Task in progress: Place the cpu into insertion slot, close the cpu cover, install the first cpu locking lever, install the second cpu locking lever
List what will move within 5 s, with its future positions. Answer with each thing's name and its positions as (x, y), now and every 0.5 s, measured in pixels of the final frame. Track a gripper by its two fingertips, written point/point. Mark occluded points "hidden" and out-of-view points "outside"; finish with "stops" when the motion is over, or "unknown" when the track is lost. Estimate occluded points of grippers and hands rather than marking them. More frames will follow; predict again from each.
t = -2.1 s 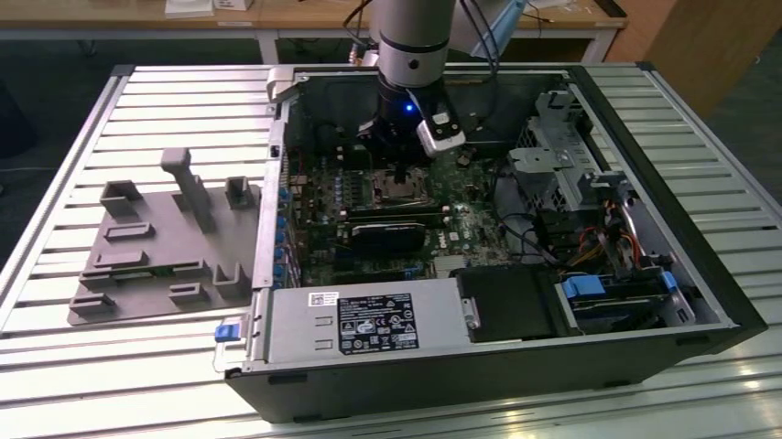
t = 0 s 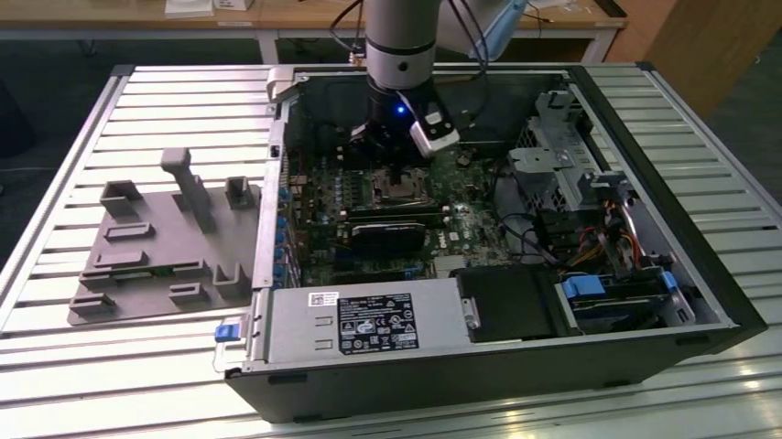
gripper: (396, 184)/(395, 184) (389, 185)/(389, 185) (384, 187)/(384, 187) (380, 189)/(380, 189) (378, 190)/(378, 190) (378, 190)/(378, 190) (379, 190)/(379, 190) (381, 189)/(380, 189) (382, 188)/(382, 188) (382, 186)/(382, 186) (382, 182)/(381, 182)

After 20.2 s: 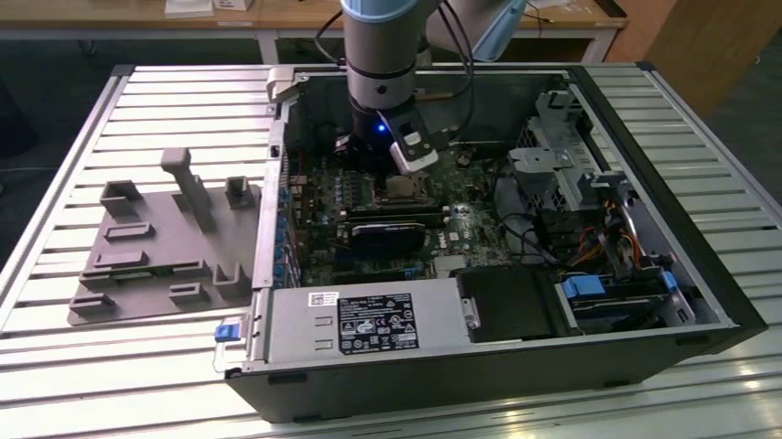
gripper: (380, 190)/(380, 190) (381, 190)/(381, 190) (382, 190)/(382, 190) (383, 189)/(383, 189) (384, 186)/(383, 186) (384, 184)/(384, 184) (385, 184)/(385, 184) (389, 184)/(389, 184) (393, 184)/(392, 184) (399, 184)/(399, 184) (400, 180)/(400, 180)

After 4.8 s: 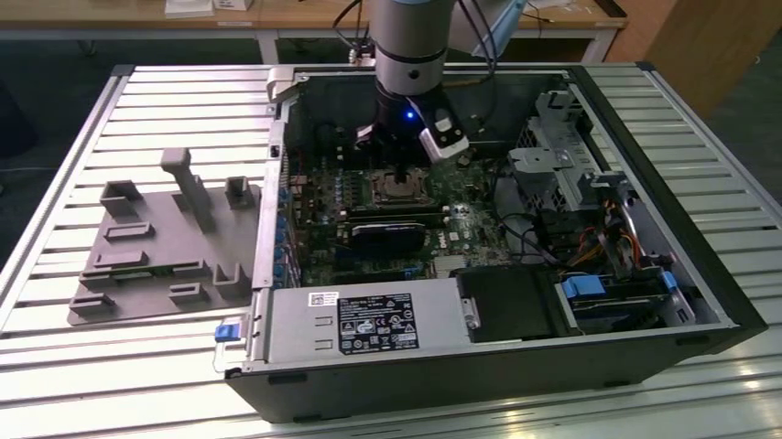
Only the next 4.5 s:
gripper: (399, 182)/(399, 182) (400, 176)/(400, 176) (401, 170)/(401, 170) (401, 168)/(401, 168) (401, 168)/(401, 168) (401, 168)/(401, 168) (401, 168)/(401, 168) (396, 169)/(396, 169) (386, 169)/(386, 169) (376, 170)/(376, 170)

